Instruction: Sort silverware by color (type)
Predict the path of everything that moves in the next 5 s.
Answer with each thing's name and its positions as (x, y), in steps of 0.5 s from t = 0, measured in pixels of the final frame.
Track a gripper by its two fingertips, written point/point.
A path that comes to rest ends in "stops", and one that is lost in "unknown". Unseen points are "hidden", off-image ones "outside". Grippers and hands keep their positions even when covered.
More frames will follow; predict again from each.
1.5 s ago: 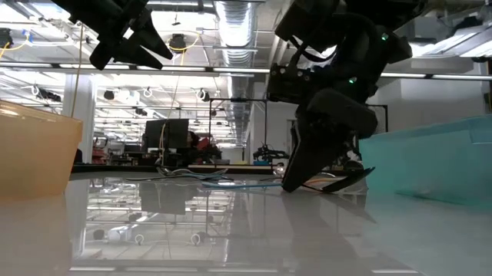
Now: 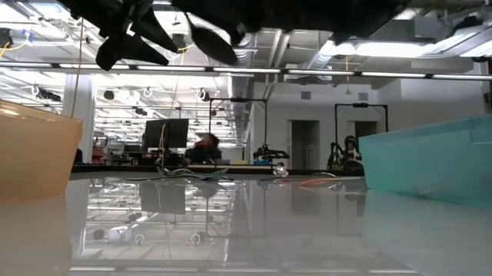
large spoon with blue handle: (201, 32) (125, 31) (49, 30) (6, 48) (12, 94) hidden hidden hidden hidden hidden hidden
robot's left gripper: (170, 62)/(177, 51) (165, 56)/(171, 44) outside outside outside outside outside outside (113, 6)/outside stops
robot's right gripper: (175, 2)/(175, 2) outside outside outside outside outside outside (84, 20)/(87, 25) (155, 113)/(161, 114) (170, 171)/(183, 167) (178, 165)/(189, 161)

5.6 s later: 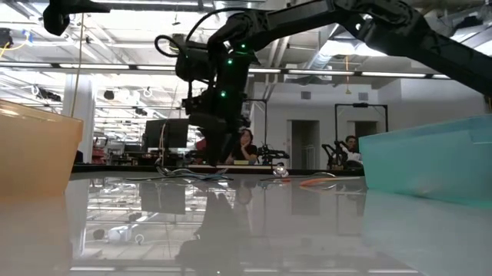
spoon with grey handle: (300, 178) (300, 178) (300, 178) (300, 178) (300, 178) (302, 177) (302, 176) (294, 134) (311, 51) hidden hidden
robot's left gripper: (112, 12)/outside (111, 14)/outside (109, 18)/(111, 3) (109, 20)/(111, 6) (108, 24)/(111, 10) stops
robot's right gripper: (213, 166)/(223, 162) (263, 156)/(271, 149) (307, 118)/(311, 111) (284, 148)/(284, 145) (297, 187)/(295, 181) (302, 189)/(302, 188) (300, 188)/(300, 188) (276, 136)/(276, 137) (287, 48)/(287, 48) outside outside

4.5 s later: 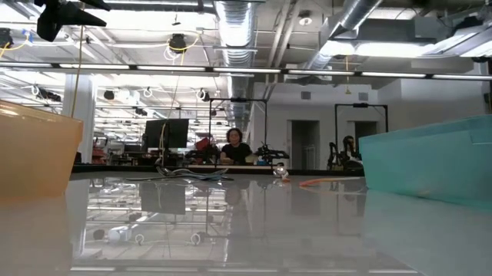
robot's left gripper: (108, 25)/(112, 13) (108, 25)/(112, 13) (107, 26)/(111, 15) (108, 31)/(112, 20) (108, 36)/(113, 25) stops
robot's right gripper: outside outside outside outside outside outside outside outside outside (342, 31)/(345, 37) (286, 105)/(295, 107)

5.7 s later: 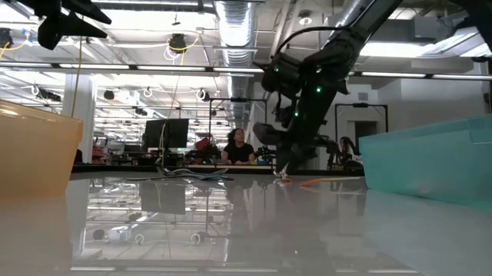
spoon with orange and white handle: (281, 174) (282, 174) (284, 175) (282, 143) (299, 113) (353, 85) (422, 81) hidden hidden hidden hidden
robot's right gripper: (276, 172)/(285, 173) (277, 181)/(284, 182) (279, 180)/(280, 180) (274, 146)/(274, 146) (285, 113)/(285, 113) (328, 84)/(328, 84) (434, 75)/(434, 75) outside outside (490, 160)/(487, 158) (458, 140)/(452, 140)

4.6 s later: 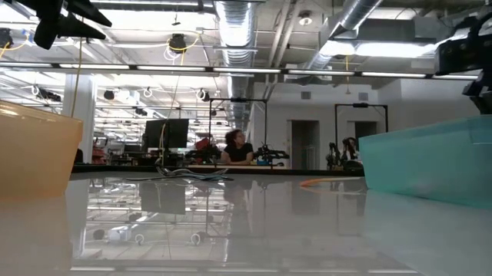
metal spoon with blue handle: (209, 176) (209, 176) (209, 176) (209, 175) (210, 175) (213, 175) (216, 175) stops
fork with grey handle: (160, 178) (160, 178) (160, 178) (160, 178) (162, 177) (168, 176) (172, 177) (172, 176) stops
robot's left gripper: (107, 38)/(112, 28) (107, 38)/(112, 28) (104, 43)/(110, 33) (102, 49)/(109, 38) stops
robot's right gripper: (490, 160)/(487, 158) (439, 123)/(432, 124) (303, 59)/(301, 61) (216, 80)/(223, 83) (197, 158)/(208, 157) (211, 180)/(221, 179) (216, 181)/(217, 180) (213, 152)/(213, 152) (202, 136)/(208, 137) (212, 161)/(220, 158) (214, 186)/(223, 182)

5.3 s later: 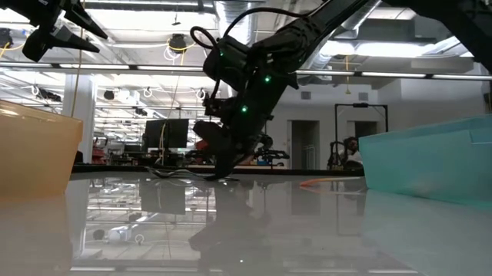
robot's right gripper: (225, 188)/(226, 188) (227, 174)/(227, 174) (231, 154)/(232, 153) (233, 172)/(247, 169) (237, 183)/(248, 181) (242, 182)/(242, 182) (226, 172)/(232, 170) (218, 173)/(213, 156) (211, 165)/(206, 147) (208, 168)/(204, 154) (224, 190)/(222, 174)

